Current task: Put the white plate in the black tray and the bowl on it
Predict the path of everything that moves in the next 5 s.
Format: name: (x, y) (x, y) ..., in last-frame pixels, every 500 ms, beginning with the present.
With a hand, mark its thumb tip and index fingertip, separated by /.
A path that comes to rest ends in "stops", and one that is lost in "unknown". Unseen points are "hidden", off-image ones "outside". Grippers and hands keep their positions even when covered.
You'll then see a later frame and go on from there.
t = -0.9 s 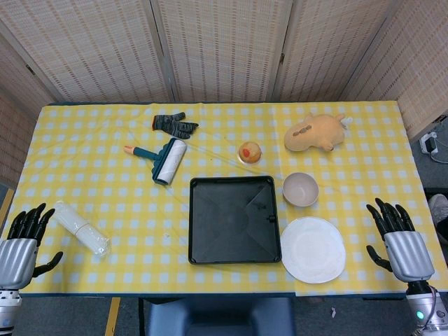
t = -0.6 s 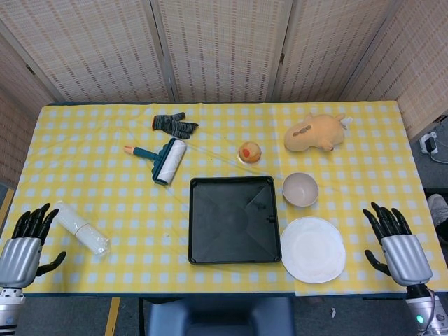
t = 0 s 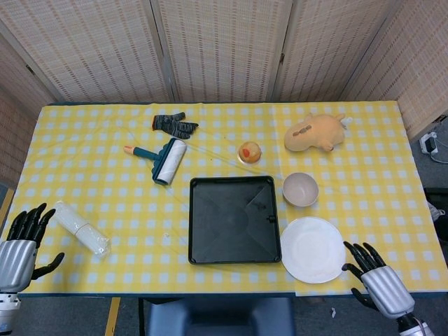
white plate: (313, 250) (313, 250) (313, 250) (312, 249) (313, 246) (311, 235) (274, 222) (241, 216) (228, 212) (226, 213) (225, 215)
left robot hand: (63, 253)/(55, 209) (63, 255)/(54, 211) (61, 255)/(52, 211) (59, 255)/(49, 211) (58, 255)/(48, 211) (60, 256)/(50, 211) (57, 255)/(47, 210) (52, 253)/(39, 208) stops
right robot hand: (352, 288)/(343, 269) (342, 292)/(334, 276) (334, 284)/(328, 273) (329, 279)/(325, 271) (328, 273)/(326, 268) (332, 265)/(331, 258) (296, 246)/(294, 241) (262, 233)/(260, 229) (248, 228)/(236, 216) (252, 229)/(232, 210) (277, 224)/(260, 199)

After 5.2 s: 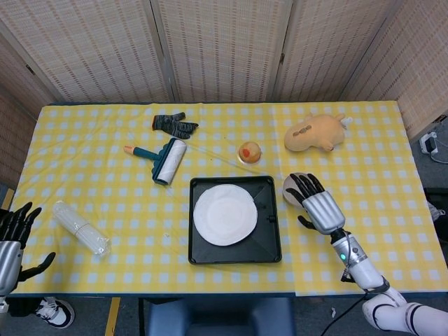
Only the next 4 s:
beige bowl: (300, 190) (300, 190) (300, 188) (286, 186) (242, 199) (227, 210) stops
left robot hand: (55, 253)/(41, 208) (59, 253)/(48, 209) (57, 252)/(46, 208) (57, 252)/(45, 208) (55, 253)/(42, 209) (49, 253)/(33, 207) (47, 253)/(31, 207) (50, 254)/(36, 209) (55, 254)/(44, 209)
right robot hand: (299, 217)/(286, 190) (314, 213)/(309, 197) (304, 206)/(302, 202) (293, 204)/(293, 201) (254, 214)/(253, 212) (240, 224)/(238, 222) (248, 227)/(231, 208) (293, 229)/(276, 201) (385, 239)/(386, 202)

